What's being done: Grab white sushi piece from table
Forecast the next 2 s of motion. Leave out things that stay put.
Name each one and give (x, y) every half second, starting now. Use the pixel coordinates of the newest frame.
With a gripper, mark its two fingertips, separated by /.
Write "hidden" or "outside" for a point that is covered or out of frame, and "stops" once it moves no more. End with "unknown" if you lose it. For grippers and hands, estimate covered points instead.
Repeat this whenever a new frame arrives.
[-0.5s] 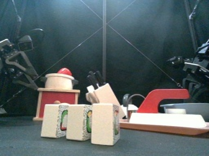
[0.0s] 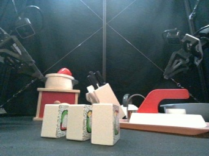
left gripper: (33, 75)/(45, 81) (35, 61)/(60, 71) (45, 83)/(68, 98) (45, 103)/(70, 108) (47, 114)/(68, 112)
right gripper: (166, 78)/(169, 78) (160, 71)/(164, 72) (160, 70)/(164, 71) (161, 71)/(164, 72) (161, 72)/(165, 73)

